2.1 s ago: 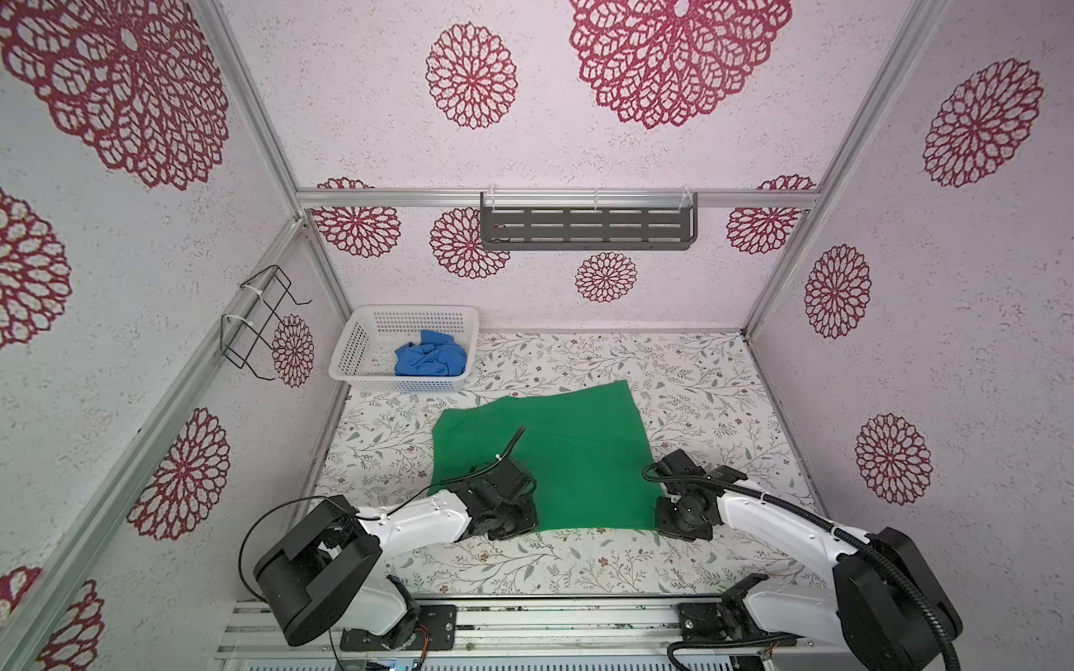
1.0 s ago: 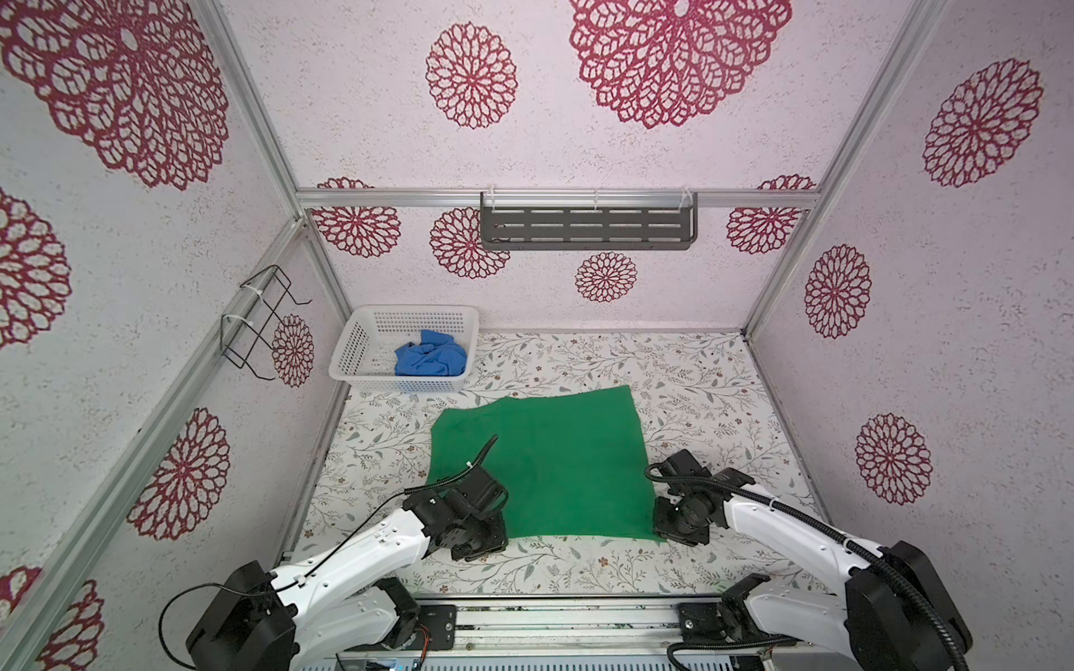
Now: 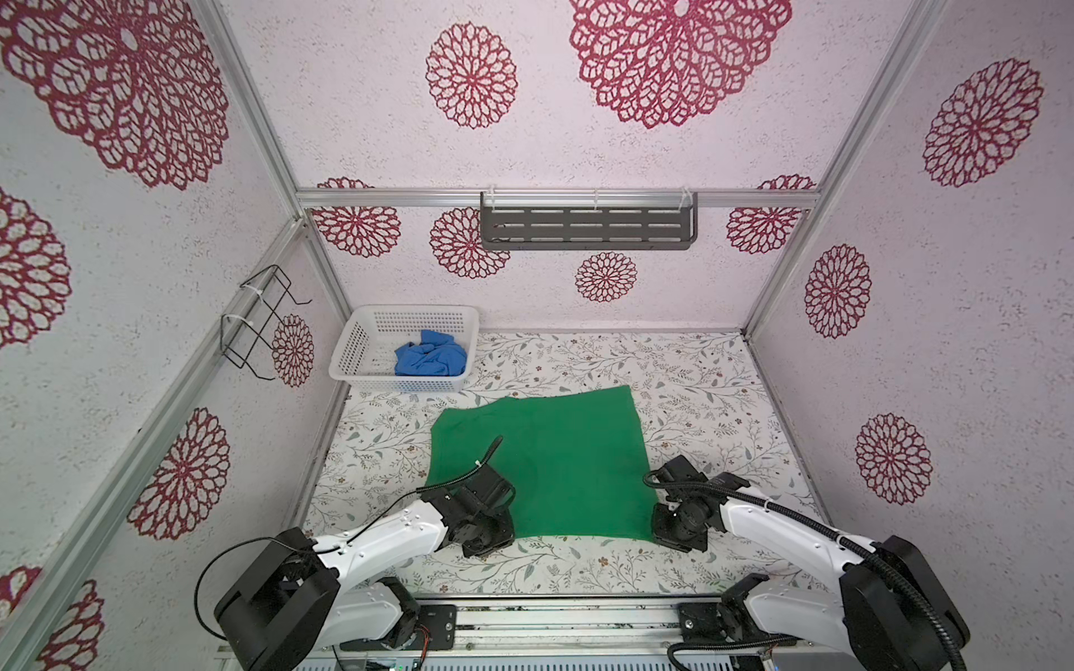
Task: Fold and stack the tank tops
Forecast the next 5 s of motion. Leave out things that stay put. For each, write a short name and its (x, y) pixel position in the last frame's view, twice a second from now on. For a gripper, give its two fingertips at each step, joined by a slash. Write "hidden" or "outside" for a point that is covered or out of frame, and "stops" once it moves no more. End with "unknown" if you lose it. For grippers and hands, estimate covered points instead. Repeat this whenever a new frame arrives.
robot's left gripper: (504, 544)/(513, 540) (506, 535)/(506, 535) (503, 506)/(503, 506) (503, 487)/(503, 487) (503, 470)/(503, 470) (494, 454)/(503, 450) (506, 450)/(521, 443) (507, 472)/(517, 466) (516, 463)/(524, 458) (501, 476)/(512, 471) (488, 499)/(501, 493)
robot's right gripper: (657, 542)/(664, 545) (661, 533)/(663, 533) (655, 503)/(656, 503) (656, 481)/(658, 481) (648, 459)/(649, 459) (643, 436)/(657, 437) (624, 463)/(633, 464) (634, 476)/(642, 477) (669, 476)/(680, 478) (638, 475)/(647, 476) (640, 485)/(650, 487)

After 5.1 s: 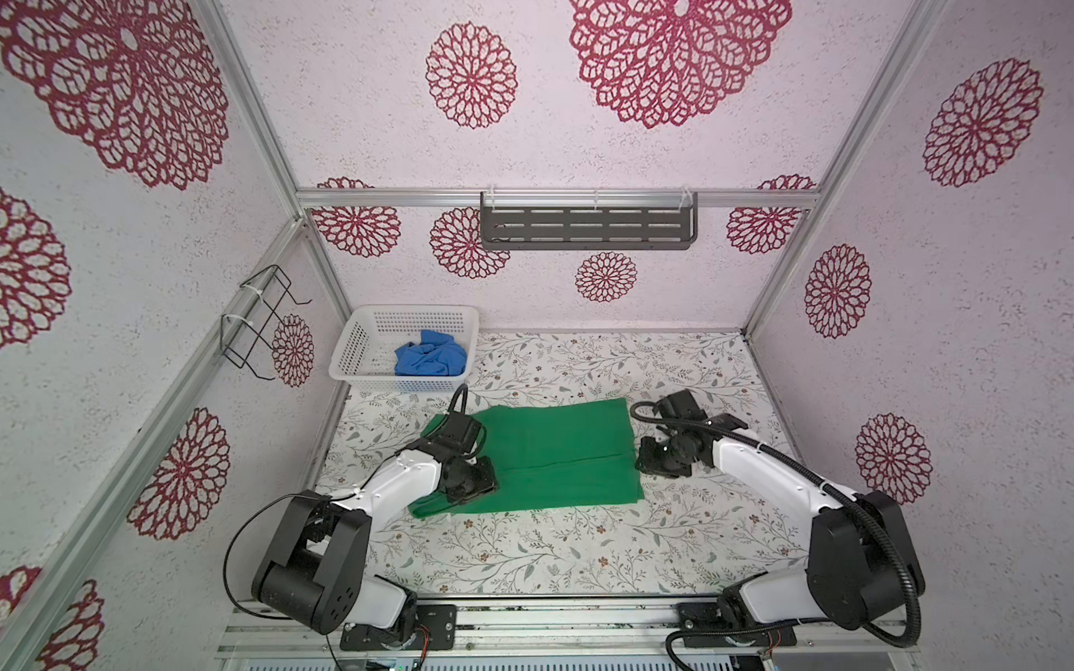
robot's left gripper: (483, 492)/(498, 485) (486, 408)/(502, 405) (489, 409)/(505, 408) (494, 412)/(503, 411) (497, 410)/(498, 410) (492, 405)/(493, 405) (491, 420)/(492, 420) (479, 458)/(490, 458) (479, 439)/(497, 436) (491, 449)/(496, 448) (481, 476)/(481, 476)
robot's right gripper: (636, 464)/(648, 466) (634, 413)/(649, 413) (618, 404)/(634, 405) (614, 399)/(628, 400) (617, 398)/(618, 398) (622, 391)/(623, 391) (629, 411)/(630, 411) (631, 442)/(636, 439) (631, 421)/(647, 418) (632, 433)/(648, 435) (622, 436)/(636, 437)

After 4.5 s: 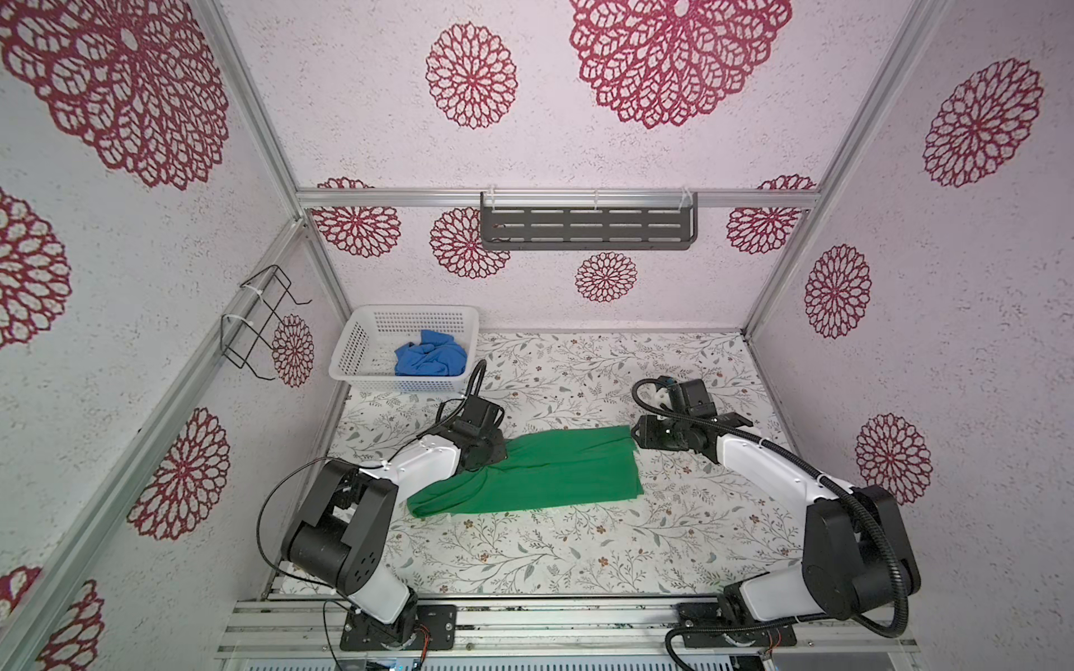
green tank top: (529, 470) (524, 474) (524, 475) (524, 475) (520, 472) (520, 452) (519, 443) (512, 445) (512, 452) stops
robot's left gripper: (491, 451)/(495, 451) (481, 476)/(481, 476) (484, 467)/(484, 467) (485, 461)/(485, 461) (485, 441)/(485, 441) (478, 392)/(478, 392) (481, 392)/(481, 392) (471, 399)/(471, 399) (467, 455)/(473, 453) (464, 428)/(478, 423) (474, 451)/(475, 450)
robot's right gripper: (632, 434)/(647, 435) (620, 434)/(634, 436) (618, 431)/(635, 433) (618, 439)/(630, 441) (625, 441)/(626, 441) (622, 378)/(623, 378) (614, 382)/(615, 382) (623, 400)/(624, 400) (628, 447)/(630, 446) (613, 417)/(627, 417) (604, 429)/(616, 430)

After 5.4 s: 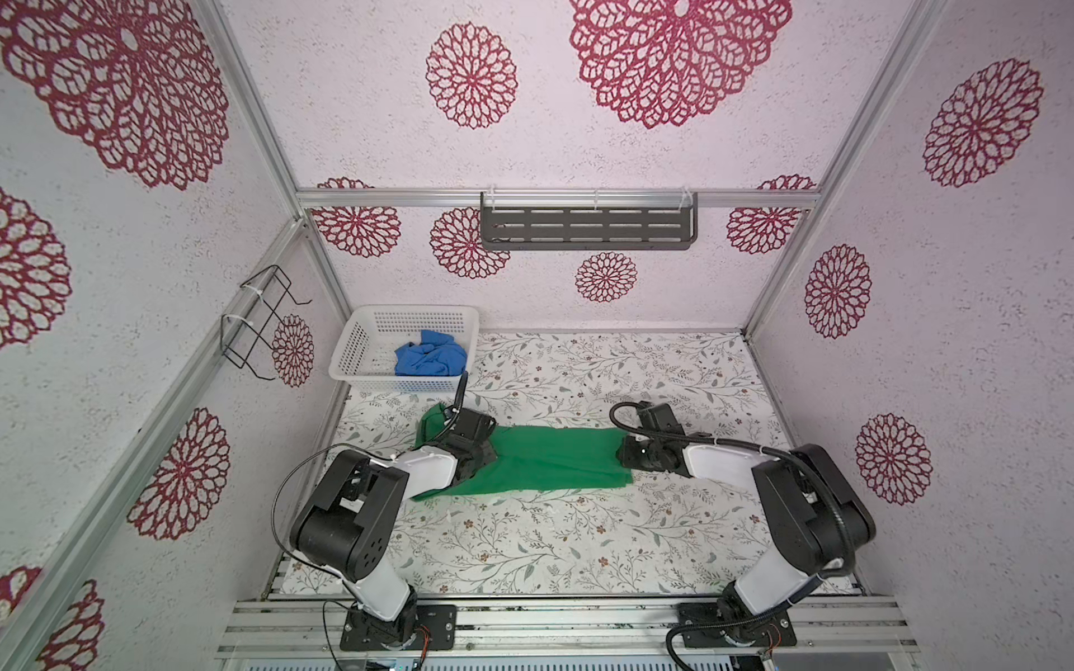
green tank top: (515, 456) (557, 450) (559, 450) (558, 452) (550, 480) (550, 480) (550, 480) (549, 470) (548, 450) (547, 440) (547, 438)
robot's left gripper: (481, 452)/(481, 452) (542, 408)/(550, 406) (518, 409)/(551, 411) (506, 424)/(538, 422) (511, 401)/(544, 400) (492, 497)/(524, 493) (506, 576)/(528, 567) (532, 547)/(532, 546) (520, 493)/(520, 493) (519, 449)/(520, 448) (499, 421)/(516, 409)
robot's right gripper: (618, 457)/(627, 459) (591, 540)/(607, 538) (601, 489)/(616, 489) (587, 509)/(598, 508) (593, 544)/(611, 542) (586, 564)/(605, 565) (582, 577)/(598, 579) (583, 556)/(584, 557) (583, 485)/(584, 485) (578, 446)/(579, 446) (587, 416)/(603, 415)

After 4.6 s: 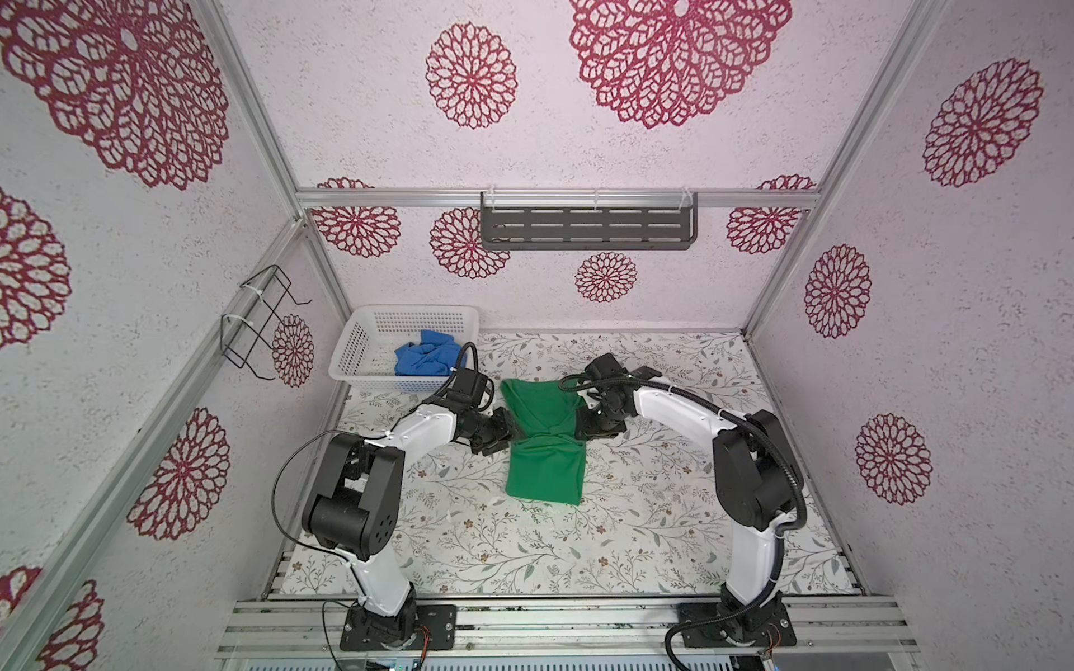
robot's left gripper: (508, 444)/(524, 434) (512, 438)/(527, 428) (517, 447)/(530, 435) (504, 428)/(523, 415) (500, 499)/(520, 483) (509, 495)/(519, 486) (517, 480)/(518, 479) (516, 489)/(517, 489) (511, 466)/(512, 466) (510, 427)/(511, 427) (522, 397)/(522, 397)
robot's right gripper: (577, 435)/(591, 434) (583, 434)/(596, 433) (574, 446)/(583, 447) (583, 434)/(598, 436) (574, 495)/(589, 499) (564, 496)/(576, 501) (570, 497)/(571, 497) (573, 507)/(574, 507) (575, 491)/(575, 491) (581, 443)/(582, 443) (588, 418)/(589, 418)

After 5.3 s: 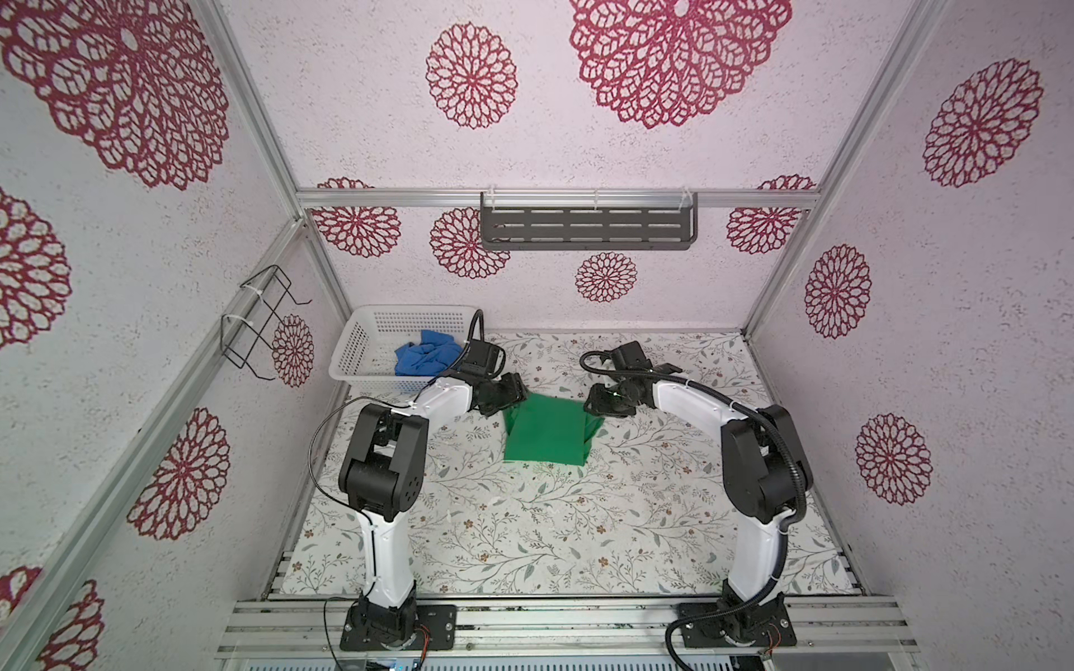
green tank top: (549, 429) (550, 429) (550, 428) (587, 419) (620, 416) (623, 417) (665, 397) (703, 373) stops
robot's left gripper: (505, 402)/(527, 391) (495, 425)/(527, 411) (521, 435)/(534, 429) (561, 425)/(567, 422) (575, 424)/(604, 413) (512, 423)/(547, 415) (494, 461)/(530, 451) (474, 423)/(513, 414) (410, 358)/(447, 342) (410, 360)/(421, 353) (431, 314)/(432, 314)
robot's right gripper: (585, 407)/(600, 408) (578, 417)/(609, 420) (570, 439)/(597, 445) (605, 432)/(607, 433) (656, 407)/(694, 414) (614, 427)/(638, 430) (658, 412)/(687, 417) (701, 381)/(731, 385) (707, 353)/(746, 366) (641, 421)/(677, 427) (639, 441)/(670, 446)

